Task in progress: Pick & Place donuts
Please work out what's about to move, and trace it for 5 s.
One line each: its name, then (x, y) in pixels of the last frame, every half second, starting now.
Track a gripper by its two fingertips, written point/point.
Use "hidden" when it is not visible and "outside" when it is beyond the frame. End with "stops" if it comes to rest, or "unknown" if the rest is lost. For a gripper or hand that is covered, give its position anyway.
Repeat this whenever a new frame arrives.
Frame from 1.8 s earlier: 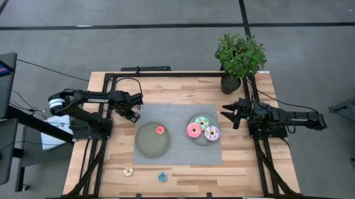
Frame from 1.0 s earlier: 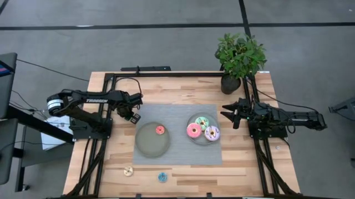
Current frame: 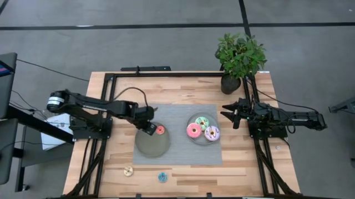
robot's right gripper: (220, 112)/(222, 107) (220, 112)/(222, 107) (220, 112)/(222, 107) (220, 112)/(222, 107) (220, 112)/(222, 107) (220, 112)/(222, 107) (220, 112)/(222, 107) (220, 112)/(222, 107) (220, 115)/(221, 109) (221, 123)/(220, 117) (210, 125)/(209, 118)

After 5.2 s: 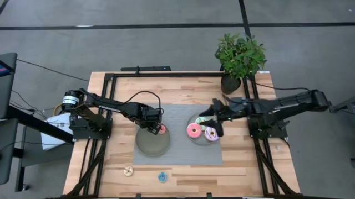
robot's right gripper: (200, 123)/(200, 116) (178, 131)/(178, 123) (172, 131)/(174, 125) (174, 123)/(174, 123) (165, 130)/(165, 130) (158, 130)/(158, 130) (155, 126)/(155, 126) (154, 125)/(154, 125) (153, 124)/(153, 124) (152, 128)/(152, 128) (152, 129)/(152, 129)

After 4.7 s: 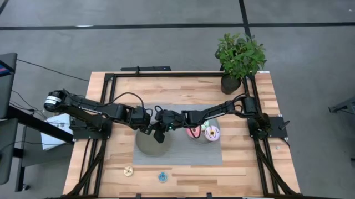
robot's left gripper: (142, 125)/(148, 127) (137, 124)/(142, 127) (132, 134)/(138, 137) (132, 139)/(137, 141) (139, 139)/(143, 143) (132, 158)/(136, 161) (123, 169)/(129, 172) stops
robot's right gripper: (150, 128)/(150, 128) (153, 128)/(153, 128) (164, 116)/(164, 116) (186, 112)/(186, 112) (205, 114)/(205, 114) (213, 116)/(213, 116) (217, 117)/(217, 117) (226, 114)/(226, 114) (226, 119)/(226, 119) stops

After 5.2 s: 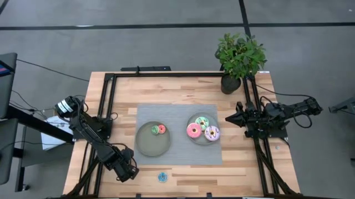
robot's left gripper: (125, 169)/(129, 171) (127, 168)/(129, 169) (129, 169)/(131, 170) (133, 156)/(135, 157) (144, 134)/(145, 135) (141, 133)/(143, 134) (142, 132)/(144, 134) (141, 132)/(145, 134) (155, 125)/(158, 128) (158, 128)/(161, 131) (157, 128)/(160, 131)

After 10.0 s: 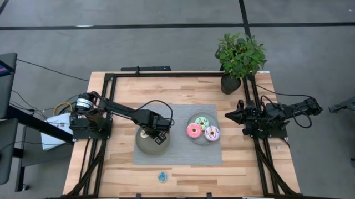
robot's left gripper: (153, 132)/(155, 134) (153, 132)/(155, 134) (152, 132)/(155, 135) (157, 131)/(160, 134) (157, 142)/(160, 146) (170, 162)/(173, 165) (165, 177)/(169, 178) (159, 177)/(163, 178) stops

